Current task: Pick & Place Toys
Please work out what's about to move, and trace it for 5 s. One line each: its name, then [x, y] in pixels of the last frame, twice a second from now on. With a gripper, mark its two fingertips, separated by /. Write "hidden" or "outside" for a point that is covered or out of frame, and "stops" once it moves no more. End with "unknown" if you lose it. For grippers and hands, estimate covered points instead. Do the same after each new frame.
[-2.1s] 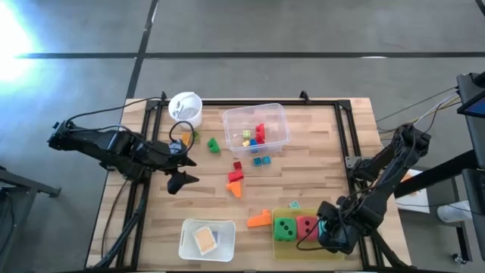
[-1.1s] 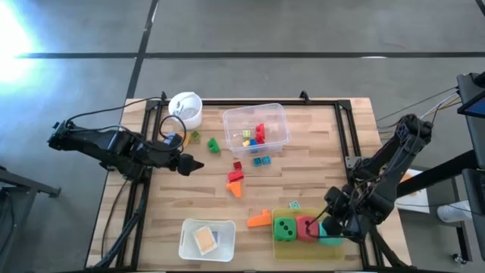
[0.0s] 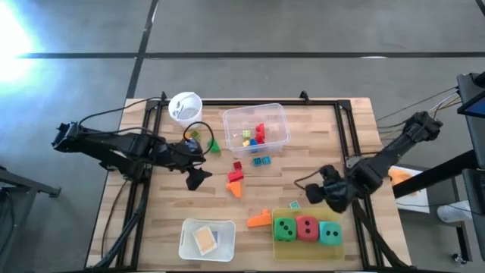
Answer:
robot's right gripper: [307, 196]/[314, 195] [298, 195]/[306, 195] [294, 199]/[303, 198] [291, 198]/[299, 197] [290, 197]/[300, 197] [283, 198]/[300, 199] [285, 204]/[303, 205] [284, 210]/[302, 209] [292, 208]/[298, 208] [292, 206]/[297, 205] [290, 195]/[295, 194]

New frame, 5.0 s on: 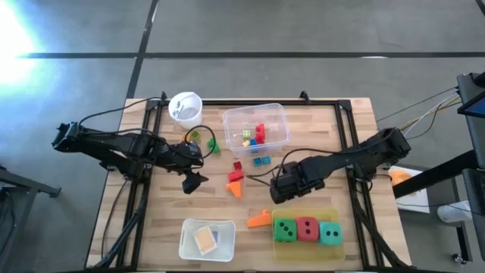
robot's right gripper: [290, 195]/[295, 194] [278, 164]/[283, 162] [265, 130]/[270, 129] [252, 128]/[257, 127] [249, 133]/[254, 132] [250, 140]/[255, 139] [250, 141]/[255, 139] [249, 135]/[253, 133] [251, 138]/[256, 136] stops

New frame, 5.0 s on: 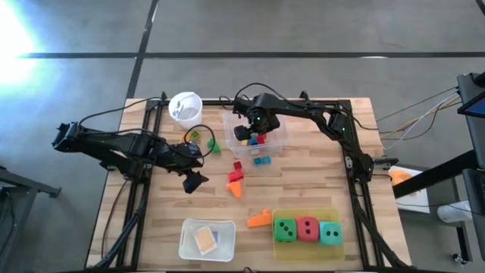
robot's left gripper: [202, 166]/[208, 180] [202, 166]/[208, 180] [195, 157]/[201, 171] [198, 155]/[206, 167] [201, 141]/[215, 145] [204, 139]/[218, 143] [217, 132]/[228, 135] [223, 131]/[232, 133] [205, 140]/[219, 139] [203, 144]/[218, 142] [202, 147]/[218, 145]
robot's right gripper: [248, 140]/[260, 136] [243, 139]/[258, 133] [250, 141]/[263, 130] [266, 151]/[283, 140] [290, 150]/[307, 138] [311, 147]/[326, 137] [311, 148]/[326, 137] [307, 148]/[323, 138] stops

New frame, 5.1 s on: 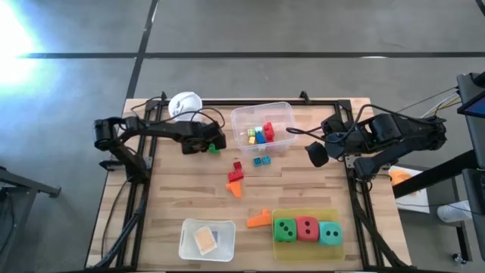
green block: [214, 146] [212, 147] hidden hidden hidden [230, 132] [239, 137] [246, 138] [250, 137] [251, 137] [258, 134]
robot's left gripper: [202, 149]/[218, 147] [203, 150]/[215, 149] [206, 149]/[212, 150] [209, 149]/[210, 149] [214, 151]/[214, 151] [231, 139]/[231, 139] [240, 142]/[240, 142] [250, 144]/[250, 144] [252, 142]/[252, 142] [253, 140]/[253, 142] [249, 145]/[249, 150]
robot's right gripper: [306, 149]/[321, 138] [306, 149]/[320, 139] [305, 149]/[320, 139] [305, 149]/[320, 139] [295, 150]/[307, 138] [270, 149]/[275, 137] [246, 139]/[253, 132] [244, 135]/[249, 128] [244, 134]/[248, 128] [246, 133]/[247, 130] [249, 134]/[249, 131]

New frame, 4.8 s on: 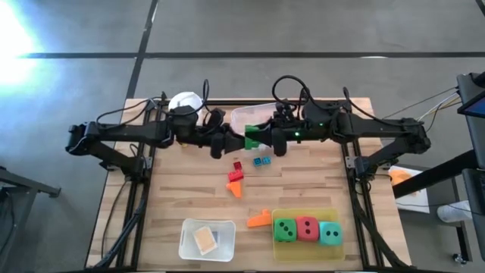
green block: [252, 137] [268, 129] [277, 123] [280, 119] hidden [271, 121] [264, 126] [264, 132] [265, 136] [265, 138] [266, 141]
robot's left gripper: [252, 142]/[252, 145] [238, 152]/[242, 156] [229, 150]/[236, 153] [217, 151]/[225, 155] [198, 151]/[208, 155] [193, 151]/[203, 156] stops
robot's right gripper: [246, 133]/[247, 130] [258, 130]/[258, 127] [272, 120]/[274, 116] [274, 116]/[277, 113] [274, 116]/[278, 112] [266, 121]/[270, 118] [257, 127]/[261, 125] [257, 130]/[261, 127] [260, 135]/[264, 133] [259, 141]/[263, 138] [259, 142]/[263, 139]

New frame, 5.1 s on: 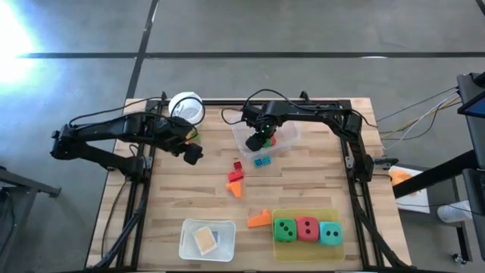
green block: [266, 141] [265, 142] [263, 141] [262, 141] [262, 141] [262, 141] [258, 136] stops
robot's right gripper: [259, 142]/[263, 139] [257, 145]/[265, 138] [254, 142]/[266, 132] [266, 154]/[279, 143] [265, 169]/[281, 164] [261, 156]/[276, 159] [253, 150]/[269, 152] [258, 165]/[274, 163] [261, 164]/[278, 164] stops

